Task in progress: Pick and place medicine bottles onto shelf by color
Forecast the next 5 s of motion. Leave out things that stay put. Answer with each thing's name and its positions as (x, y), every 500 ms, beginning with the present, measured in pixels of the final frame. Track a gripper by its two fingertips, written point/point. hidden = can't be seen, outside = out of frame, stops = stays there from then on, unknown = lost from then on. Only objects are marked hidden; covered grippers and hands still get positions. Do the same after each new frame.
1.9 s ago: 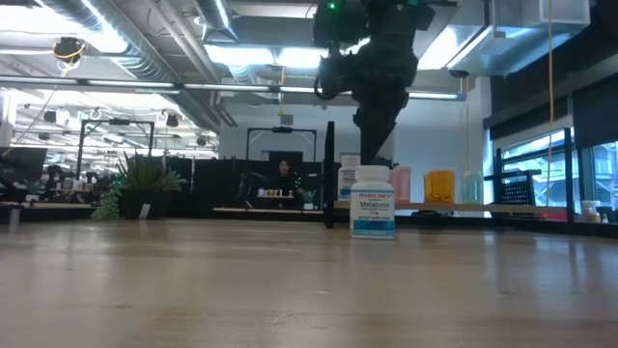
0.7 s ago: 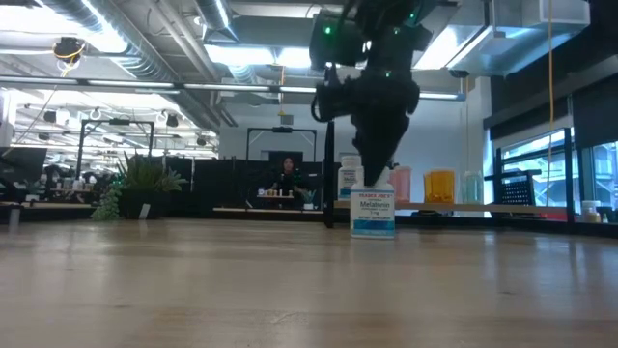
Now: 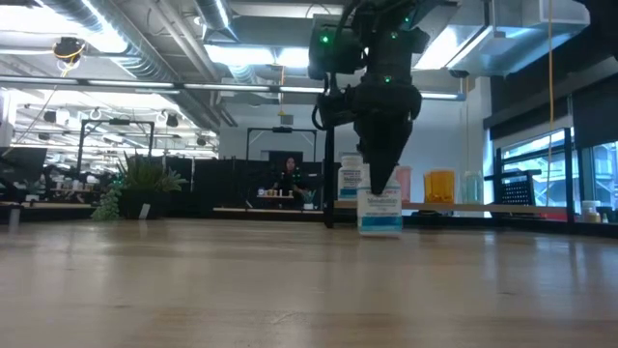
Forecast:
white melatonin bottle: (380, 199) (364, 144) (361, 152) (355, 161) (356, 171) (356, 173) stops
robot's right gripper: (375, 196)/(374, 199) (363, 145)/(359, 149) (359, 150)/(356, 152) (351, 154)/(350, 156) (354, 168)/(353, 169) (355, 168)/(354, 169) (355, 169)/(354, 169) (355, 174)/(354, 174) (355, 175)/(353, 175) (347, 161)/(347, 162) (351, 138)/(352, 141)

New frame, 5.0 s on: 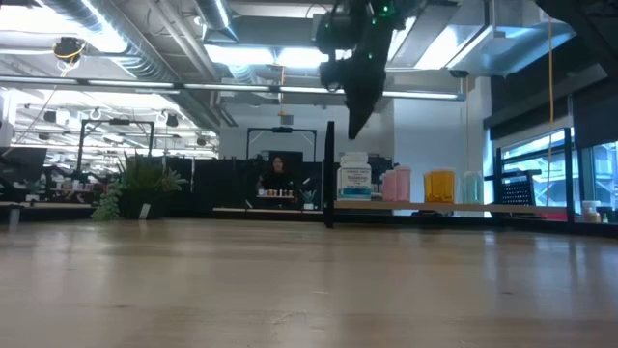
robot's right gripper: (351, 138)/(352, 141) (363, 61)/(363, 71) outside outside outside outside outside outside outside outside outside

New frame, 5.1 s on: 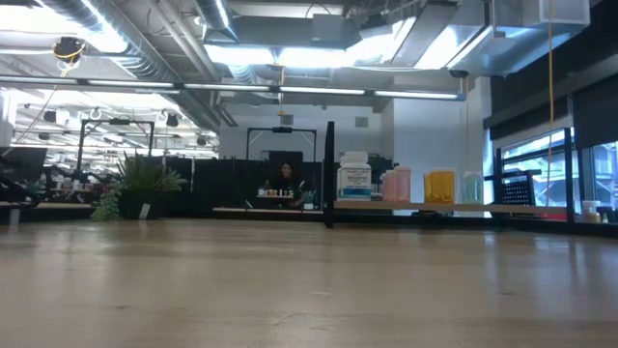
orange pill bottle with white cap: hidden hidden hidden (203, 91) (255, 124) (297, 150) (301, 149) (313, 162) (304, 186) (301, 205) (298, 205)
robot's left gripper: outside outside outside (182, 103)/(193, 81) (289, 121)/(308, 101) (276, 168)/(295, 155) (325, 159)/(344, 147) (309, 162)/(321, 156) (296, 186)/(304, 185) (289, 202)/(295, 203) (290, 202)/(297, 203)

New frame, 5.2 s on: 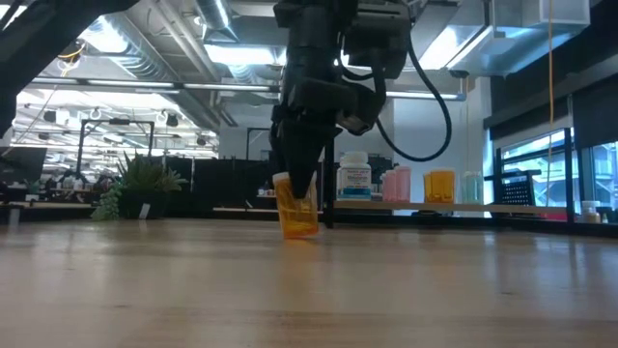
robot's left gripper: (290, 202)/(297, 203) (289, 202)/(296, 203) (289, 202)/(296, 203) (289, 202)/(296, 203) (289, 202)/(298, 203) (287, 164)/(296, 166) (244, 126)/(254, 124) (110, 93)/(117, 86) outside outside outside

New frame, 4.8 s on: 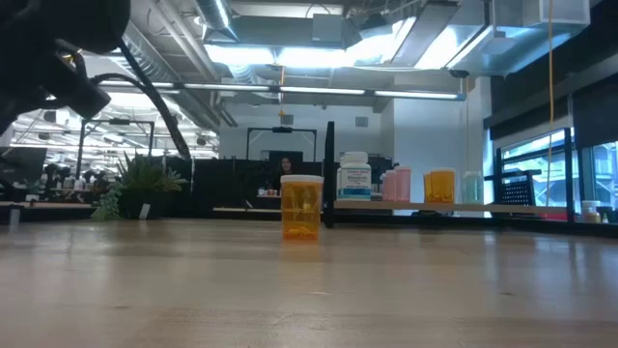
robot's left gripper: outside outside outside outside outside outside outside outside outside outside (35, 166)/(31, 167)

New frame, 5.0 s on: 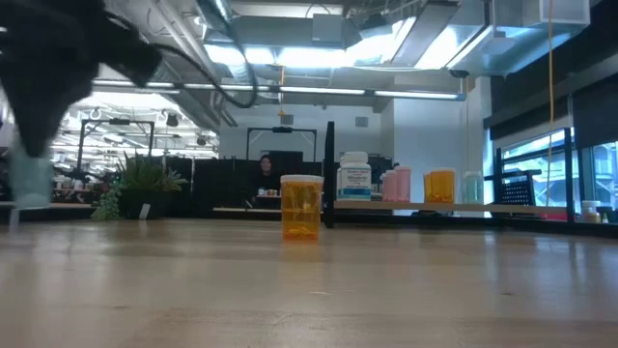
teal pill bottle with white cap: (31, 171) (161, 196) (211, 206) stops
robot's left gripper: (35, 166)/(31, 167) (161, 188)/(159, 188) (215, 200)/(212, 200) (218, 203)/(216, 205) (220, 198)/(217, 200) (227, 123)/(228, 117) (202, 53)/(209, 38) (185, 36)/(197, 16) (183, 36)/(199, 15) (169, 31)/(185, 8) (162, 22)/outside
robot's right gripper: outside outside outside outside outside outside outside outside outside outside (369, 21)/(353, 36)

